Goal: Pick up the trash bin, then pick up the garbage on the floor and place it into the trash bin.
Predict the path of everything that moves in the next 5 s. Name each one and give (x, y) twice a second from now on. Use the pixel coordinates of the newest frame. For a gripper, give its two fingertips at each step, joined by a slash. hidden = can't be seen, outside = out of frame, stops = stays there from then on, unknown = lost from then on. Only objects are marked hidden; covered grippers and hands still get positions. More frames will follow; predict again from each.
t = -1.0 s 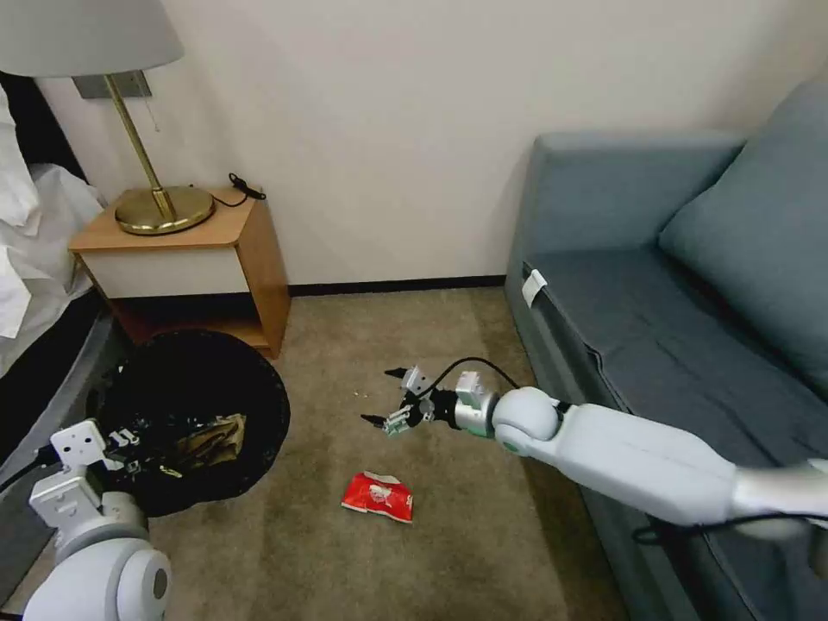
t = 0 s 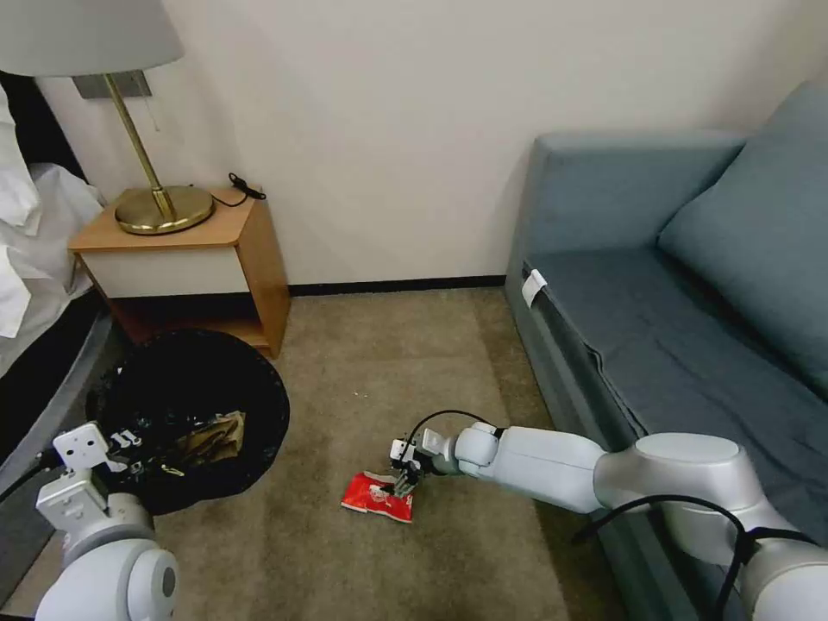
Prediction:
trash bin with black liner: (189, 422) (188, 421) (188, 420) (188, 419) (210, 424) (239, 427) (238, 422) (245, 422) (255, 446) (266, 471) (272, 486)
red snack wrapper: (378, 497) (378, 497) (378, 497) (375, 485) (375, 367) (233, 370) (219, 415) (261, 442) (274, 461) (286, 480) (293, 492)
robot's left gripper: (110, 424)/(112, 423) (109, 423)/(111, 422) (109, 423)/(111, 423) (108, 421)/(110, 420) (134, 424)/(136, 423) (168, 423)/(170, 423) (169, 419)/(171, 418) (175, 420)/(176, 419) (212, 466)/(214, 465) (215, 494)/(216, 493) (194, 490)/(211, 477)
robot's right gripper: (393, 447)/(383, 489) (394, 460)/(386, 493) (386, 476)/(384, 488) (380, 473)/(380, 473) (390, 362)/(390, 362) (260, 354)/(260, 354) (243, 400)/(243, 400) (263, 379)/(245, 401) (290, 327)/(247, 371) (327, 322)/(282, 365) (347, 321)/(303, 362)

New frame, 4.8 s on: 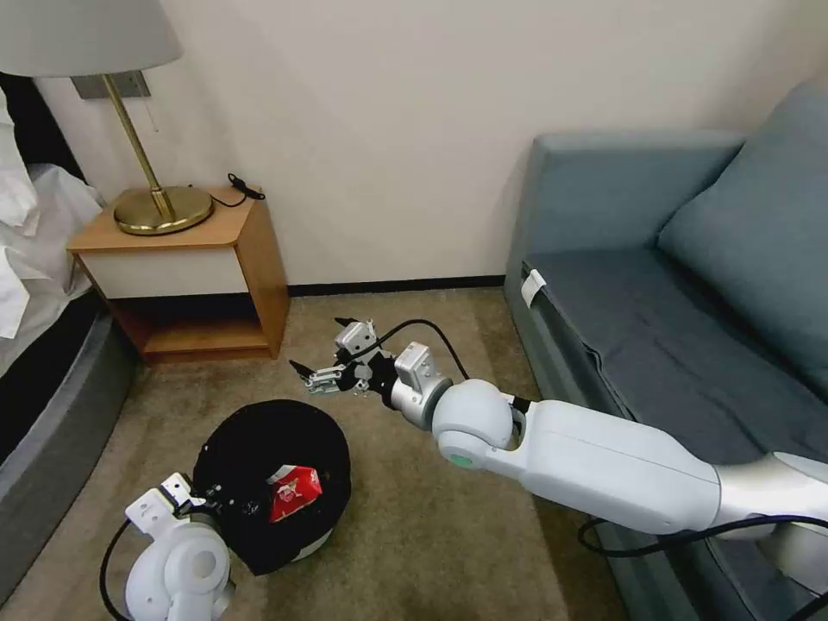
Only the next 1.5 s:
robot's left gripper: (210, 497)/(215, 492) (169, 426)/(214, 411) (186, 395)/(254, 388) (212, 391)/(282, 391)
robot's right gripper: (340, 322)/(296, 363) (368, 307)/(320, 342) (572, 249)/(504, 264) (645, 317)/(566, 316)

